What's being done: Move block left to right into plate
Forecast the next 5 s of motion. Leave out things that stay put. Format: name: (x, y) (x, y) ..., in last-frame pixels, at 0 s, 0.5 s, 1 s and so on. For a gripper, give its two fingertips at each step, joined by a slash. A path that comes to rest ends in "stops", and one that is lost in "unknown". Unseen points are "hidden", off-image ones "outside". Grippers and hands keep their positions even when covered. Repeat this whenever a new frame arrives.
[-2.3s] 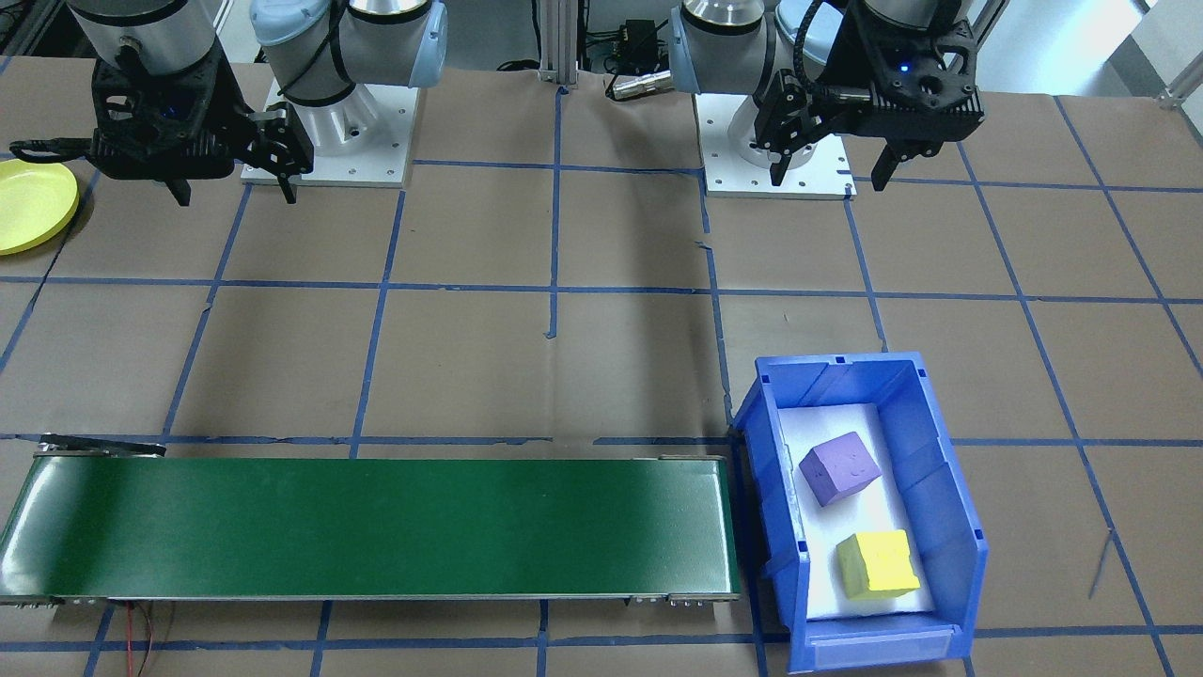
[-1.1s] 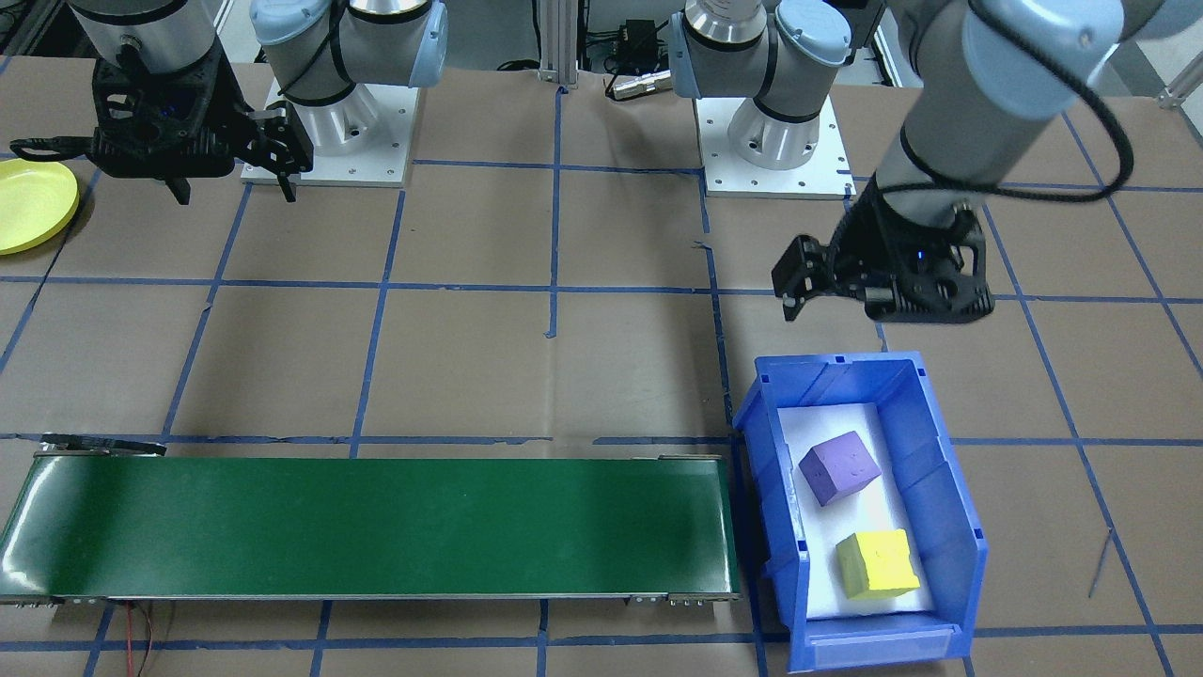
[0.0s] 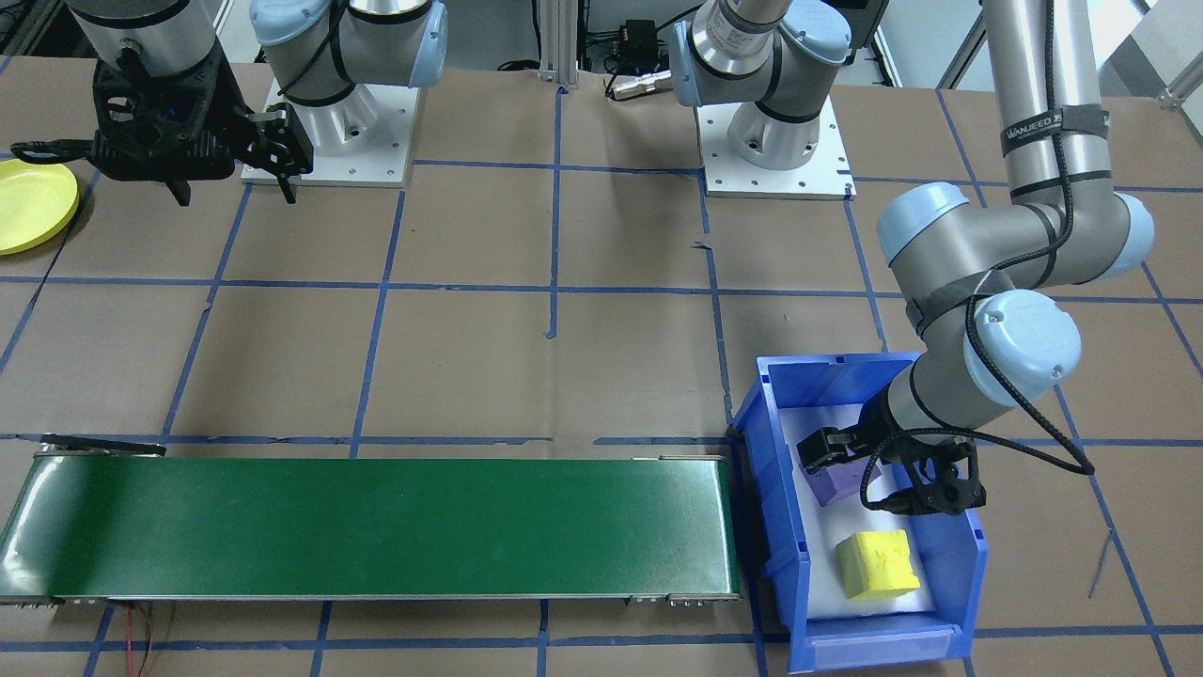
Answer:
purple cube: (840, 468) (851, 471) (861, 474) (838, 478) (784, 481) (740, 493) (699, 506) (659, 517) (632, 517) (605, 517) (576, 517)
robot's left gripper: (881, 459)/(813, 468) (848, 466)/(822, 470) (862, 474)/(840, 477) (896, 467)/(869, 470) (818, 470)/(787, 469) (731, 499)/(688, 493) (724, 506)/(646, 495) (744, 469)/(660, 454) (856, 481)/(769, 476) (912, 551)/(827, 548) (930, 573)/(848, 567)

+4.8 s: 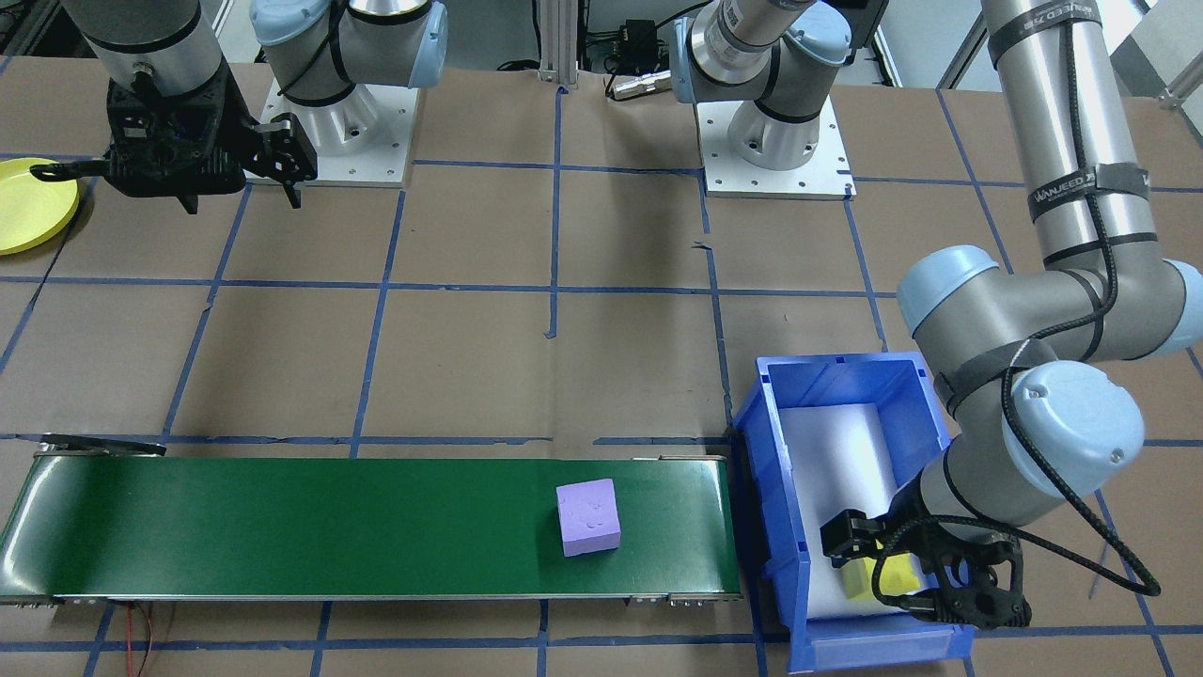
purple cube: (588, 517) (553, 517) (518, 517) (487, 517) (456, 517) (425, 517) (393, 517) (360, 517) (329, 517) (298, 517) (270, 517)
yellow cube: (878, 564) (878, 564) (877, 561) (864, 510) (851, 460) (810, 457) (749, 486) (688, 514) (655, 520) (627, 520) (599, 521)
robot's left gripper: (927, 568)/(844, 563) (925, 575)/(849, 569) (890, 575)/(857, 573) (908, 561)/(874, 560) (905, 474)/(870, 474) (799, 434)/(763, 431) (721, 501)/(687, 497) (718, 523)/(651, 517) (732, 511)/(648, 503) (805, 402)/(711, 397) (904, 284)/(804, 282)
robot's right gripper: (294, 201)/(198, 207) (297, 204)/(202, 210) (297, 205)/(202, 211) (298, 205)/(203, 211) (297, 205)/(202, 211) (299, 205)/(205, 211) (300, 206)/(206, 212) (299, 206)/(205, 212) (297, 215)/(203, 221) (264, 335)/(171, 351) (203, 449)/(114, 467)

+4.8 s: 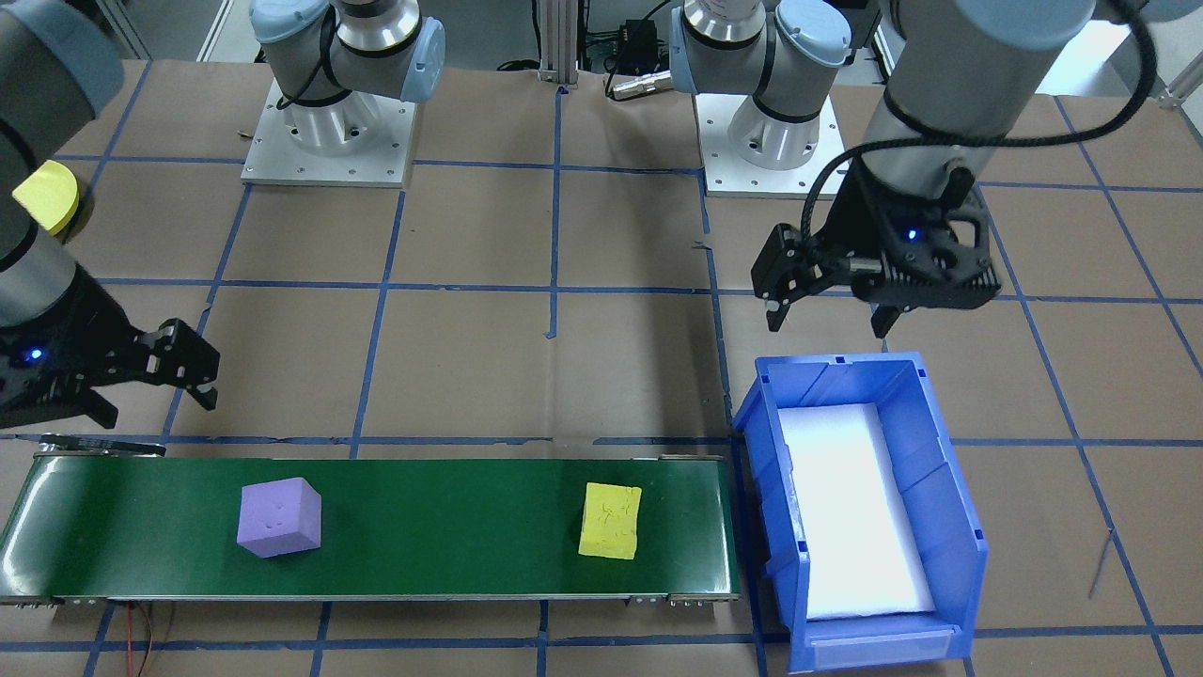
purple cube: (278, 517) (254, 517) (230, 517) (207, 515) (177, 502) (105, 476) (32, 451) hidden hidden hidden hidden
yellow cube: (609, 521) (582, 521) (556, 521) (526, 521) (490, 521) (462, 521) (434, 521) (402, 521) (368, 521) (335, 521) (304, 521)
robot's left gripper: (875, 328)/(778, 324) (895, 253)/(796, 250) (889, 238)/(794, 234) (902, 206)/(808, 204) stops
robot's right gripper: (214, 407)/(122, 424) (222, 495)/(142, 511) (242, 522)/(168, 536) (241, 524)/(168, 536) (238, 511)/(170, 522) (202, 508)/(188, 510) (43, 472)/(33, 474) outside outside outside (4, 398)/outside

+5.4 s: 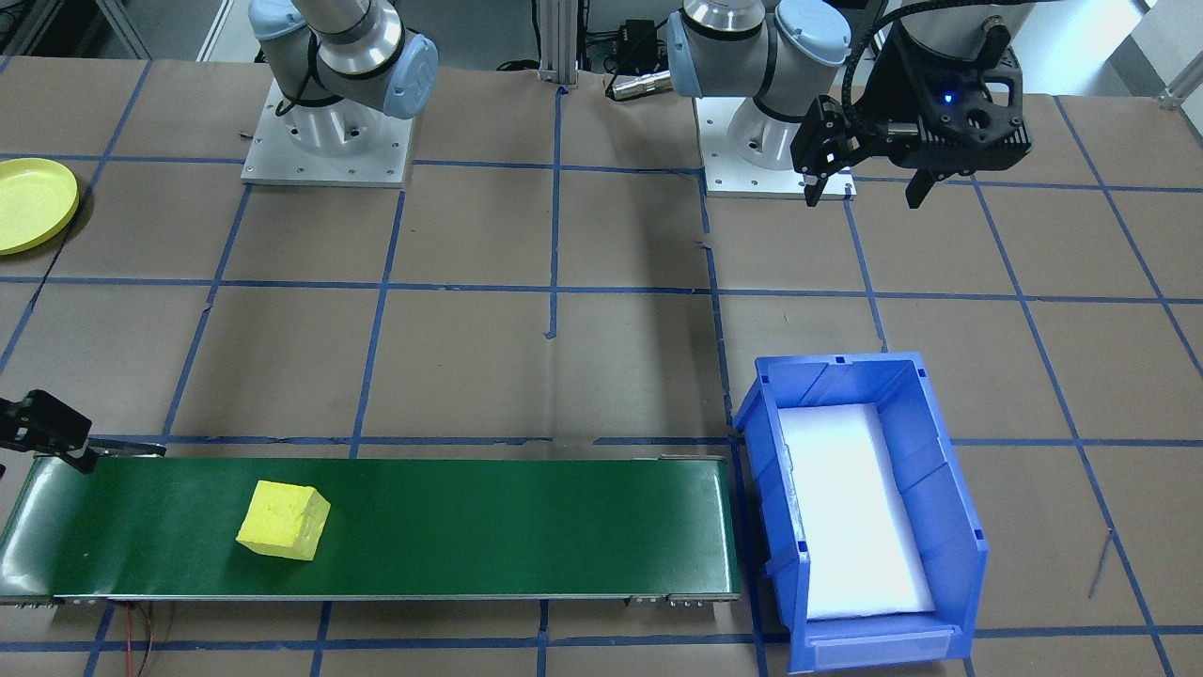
yellow cube: (282, 521) (251, 521) (220, 521) (185, 522) (145, 507) (95, 397) (45, 287) (1, 190) (10, 194) stops
robot's right gripper: (90, 468)/(5, 480) (140, 514)/(64, 518) (203, 510)/(136, 508) (220, 514)/(167, 513) (157, 530)/(140, 531) (20, 454)/outside outside (6, 189)/outside outside outside (156, 349)/(52, 355)

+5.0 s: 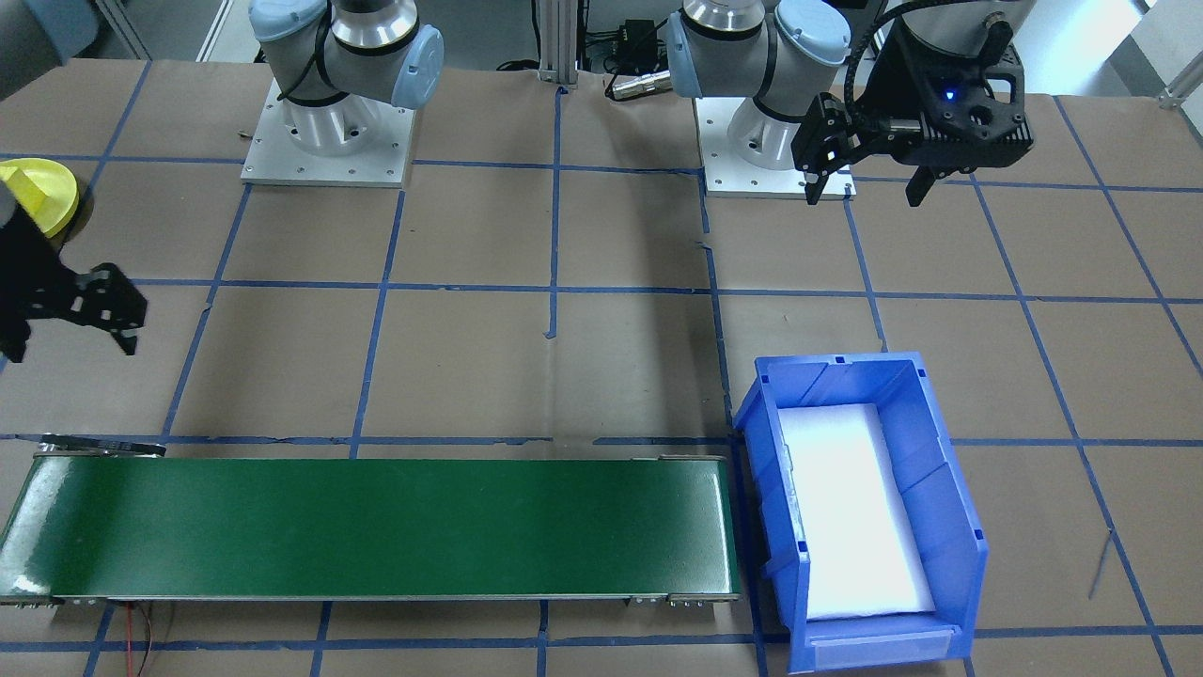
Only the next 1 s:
robot's right gripper: (135, 350)/(32, 357) (329, 304)/(225, 311) (359, 300)/(262, 308)

